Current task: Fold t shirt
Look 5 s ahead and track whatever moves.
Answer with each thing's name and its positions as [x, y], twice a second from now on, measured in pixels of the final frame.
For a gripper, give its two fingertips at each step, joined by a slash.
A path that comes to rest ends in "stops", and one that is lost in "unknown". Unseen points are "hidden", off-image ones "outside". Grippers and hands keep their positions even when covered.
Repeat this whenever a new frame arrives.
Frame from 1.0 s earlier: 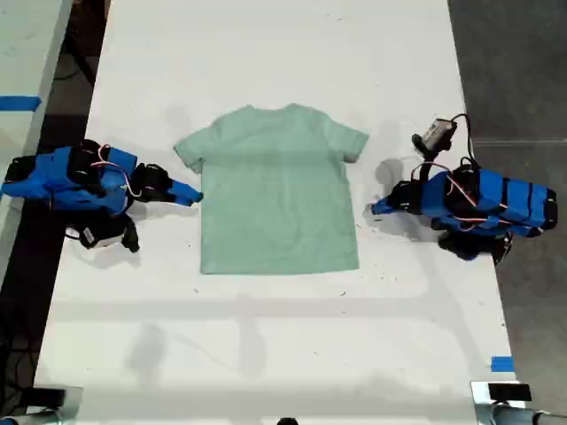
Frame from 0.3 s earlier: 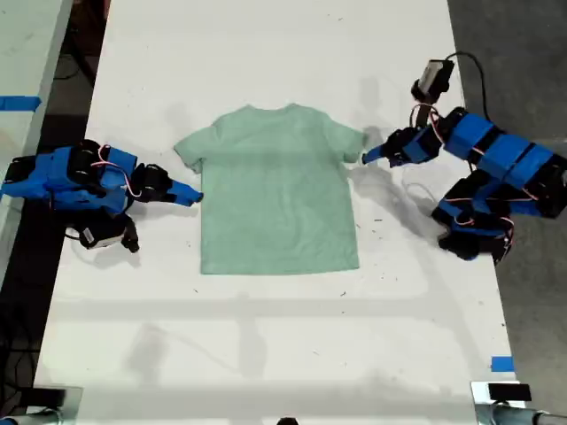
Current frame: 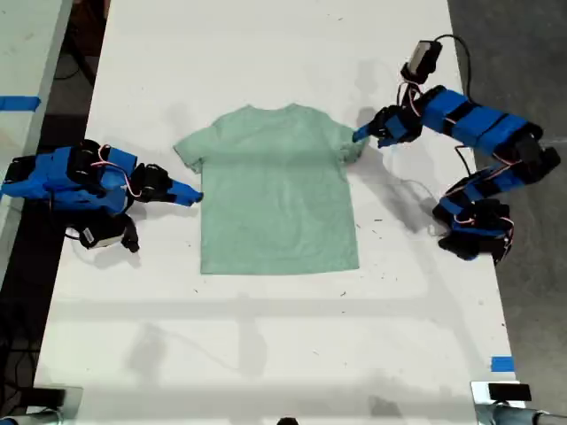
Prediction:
robot's right gripper: [376, 138]/[393, 144] [363, 141]/[378, 147] [364, 139]/[367, 141] [307, 132]/[309, 132] [300, 145]/[315, 146] [366, 186]/[367, 186] [378, 198]/[379, 199] stops

